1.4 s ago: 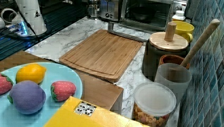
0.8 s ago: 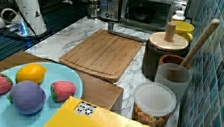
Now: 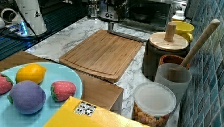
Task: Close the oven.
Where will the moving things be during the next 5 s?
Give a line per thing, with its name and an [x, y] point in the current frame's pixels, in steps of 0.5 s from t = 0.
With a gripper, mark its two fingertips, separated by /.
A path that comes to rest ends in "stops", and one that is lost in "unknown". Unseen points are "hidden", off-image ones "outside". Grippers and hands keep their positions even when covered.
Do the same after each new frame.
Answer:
toaster oven door: [135, 29] [135, 29] [135, 29] [135, 29] [135, 29] [135, 29] [135, 29] [136, 26] [140, 20] [143, 15] [144, 14]
robot gripper: [121, 15]/[124, 16] [124, 24]/[127, 25] [125, 30]/[128, 31] [125, 30]/[128, 31] [125, 30]/[128, 31] [125, 30]/[128, 32] [125, 32]/[128, 33] [126, 29]/[129, 30] [131, 17]/[134, 19] [135, 7]/[139, 9] outside

